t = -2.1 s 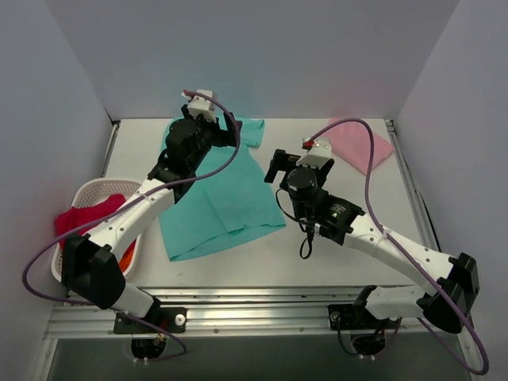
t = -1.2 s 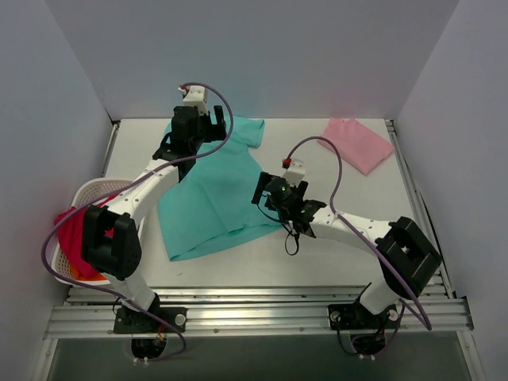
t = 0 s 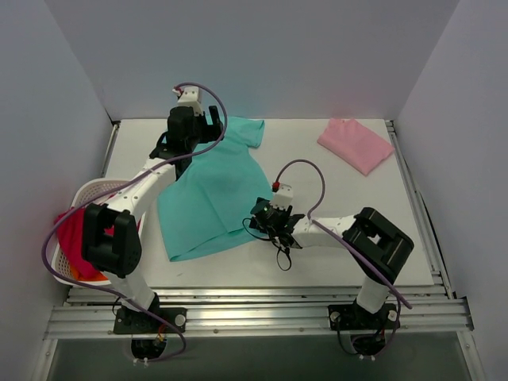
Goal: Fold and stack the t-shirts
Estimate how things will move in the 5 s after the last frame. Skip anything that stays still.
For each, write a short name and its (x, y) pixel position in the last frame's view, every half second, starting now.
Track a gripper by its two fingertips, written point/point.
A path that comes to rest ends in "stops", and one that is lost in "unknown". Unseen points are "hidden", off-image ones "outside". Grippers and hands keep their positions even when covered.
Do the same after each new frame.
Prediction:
teal t-shirt: (217, 190) (217, 190) (217, 190) (217, 190) (217, 190) (217, 190) (218, 191) (220, 192) (223, 195) stops
left gripper: (213, 106)/(222, 125) (213, 106)/(222, 125) (214, 107)/(223, 126) (214, 108)/(223, 127) (215, 109)/(224, 128) (215, 108)/(224, 128) (216, 109)/(224, 128) (222, 104)/(229, 124) (240, 98)/(246, 119) (270, 122)/(274, 143) (274, 131)/(275, 149)
right gripper: (252, 226)/(263, 231) (253, 226)/(261, 230) (256, 226)/(263, 230) (261, 227)/(265, 230) (261, 227)/(265, 230) (261, 227)/(265, 230) (261, 223)/(265, 227) (265, 221)/(269, 225) (275, 223)/(279, 227) (281, 222)/(285, 226) (282, 222)/(286, 226)

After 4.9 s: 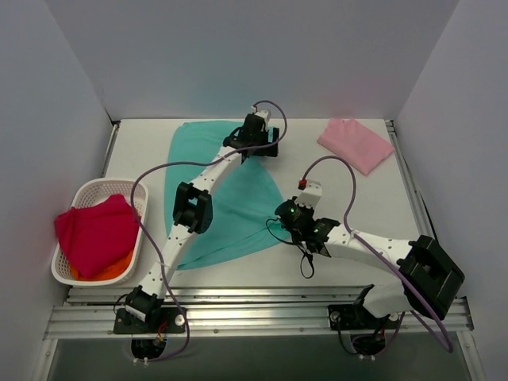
teal t-shirt: (225, 197) (226, 198) (229, 199) (258, 172) (261, 171) (256, 192) (251, 212) (250, 218) (252, 213) (254, 208) (254, 207)
left gripper: (276, 128)/(277, 148) (263, 144)/(264, 153) (261, 146)/(262, 154) (199, 104)/(198, 111) (191, 107)/(191, 114) (201, 121)/(202, 127) (212, 135)/(214, 140) (218, 148)/(221, 153) (215, 148)/(217, 153) (211, 148)/(213, 152) (208, 145)/(209, 149)
right gripper: (282, 222)/(286, 226) (284, 223)/(288, 227) (286, 222)/(290, 226) (337, 169)/(336, 176) (352, 153)/(351, 160) (342, 156)/(342, 162) (331, 159)/(332, 164) (325, 163)/(327, 168) (318, 160)/(320, 165) (311, 157)/(313, 162) (309, 152)/(311, 156)

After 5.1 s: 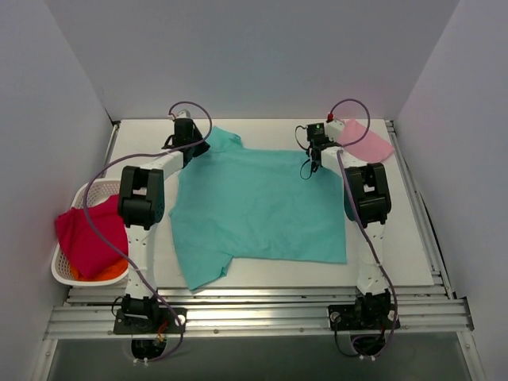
teal t-shirt: (254, 207) (253, 203) (249, 202) (244, 198) (243, 197) (243, 197) (243, 197) (243, 197) (243, 196) stops
left gripper: (207, 144)/(208, 148) (204, 139)/(205, 144) (197, 138)/(198, 144) (184, 124)/(200, 143) (182, 153)/(203, 179) (190, 213)/(202, 236) (192, 235)/(188, 258) (204, 253)/(180, 281) (199, 259)/(195, 270) (200, 246)/(198, 254) (191, 243)/(190, 250)
right gripper: (308, 150)/(310, 155) (306, 144)/(309, 148) (288, 139)/(299, 147) (287, 163)/(304, 171) (283, 200)/(302, 209) (280, 233)/(300, 240) (291, 234)/(313, 242) (288, 232)/(308, 240) (303, 225)/(319, 239) (305, 236)/(321, 246) (318, 237)/(330, 247)

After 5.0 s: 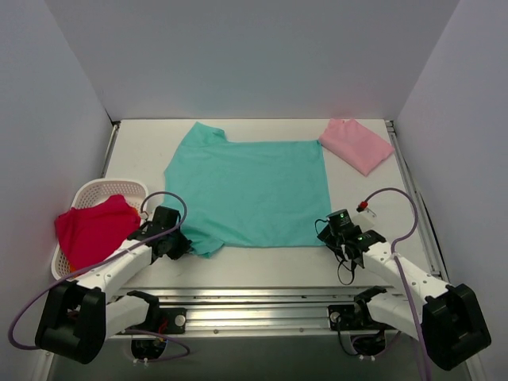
teal t-shirt: (244, 192) (245, 192) (247, 192) (249, 189) (249, 185) (247, 182) (248, 180) stops
left gripper: (190, 243)/(189, 250) (188, 243)/(187, 251) (188, 244)/(187, 251) (190, 237)/(189, 242) (197, 221)/(195, 227) (206, 202)/(203, 206) (205, 195)/(203, 199) (207, 190)/(205, 194) (206, 169)/(199, 179) (201, 145)/(188, 163) (195, 157)/(180, 176)
right gripper: (319, 237)/(331, 247) (323, 234)/(331, 242) (329, 232)/(333, 239) (332, 226)/(335, 231) (329, 211)/(333, 216) (326, 194)/(330, 199) (329, 192)/(333, 198) (327, 188)/(333, 197) (327, 180)/(337, 197) (326, 175)/(339, 199) (314, 193)/(326, 211)

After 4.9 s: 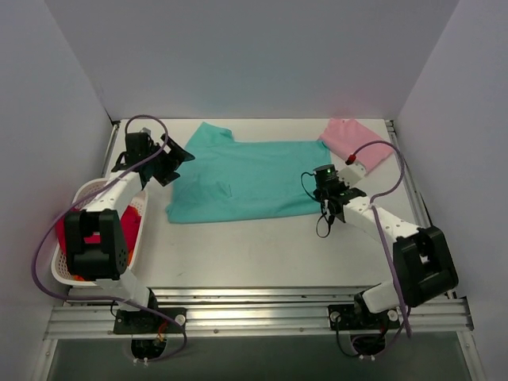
left gripper: (194, 157)/(179, 175) (196, 160)/(181, 177) (190, 136)/(185, 155) (183, 109)/(189, 128) (177, 92)/(190, 118) (180, 104)/(197, 126) (198, 106)/(215, 126) (200, 106)/(214, 126) (197, 108)/(210, 127) (196, 113)/(207, 129) (199, 122)/(206, 132)
right gripper: (315, 193)/(327, 211) (313, 192)/(323, 210) (309, 166)/(321, 182) (301, 138)/(314, 151) (300, 122)/(314, 135) (304, 121)/(318, 136) (306, 124)/(319, 140) (310, 126)/(323, 141) (309, 127)/(321, 142) stops

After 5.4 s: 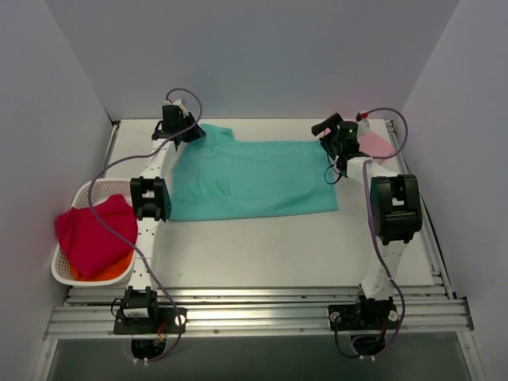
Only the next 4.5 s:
teal t-shirt: (249, 175) (249, 176) (248, 176) (248, 176) (248, 175) (249, 175) (250, 175) (250, 173) (250, 179) (249, 189)
left gripper: (201, 129)/(205, 135) (200, 131)/(203, 136) (196, 133)/(199, 137) (196, 133)/(199, 137) (195, 133)/(198, 137) (195, 133)/(198, 138) (195, 135)/(198, 139) (192, 133)/(195, 137) (191, 146)/(193, 151) (193, 170)/(193, 176)
right gripper: (313, 132)/(324, 147) (314, 129)/(325, 143) (313, 139)/(324, 150) (314, 138)/(323, 148) (317, 140)/(322, 147) (318, 141)/(322, 146) (319, 137)/(323, 143) (320, 139)/(324, 144) (323, 151)/(327, 157) (327, 171)/(330, 176)

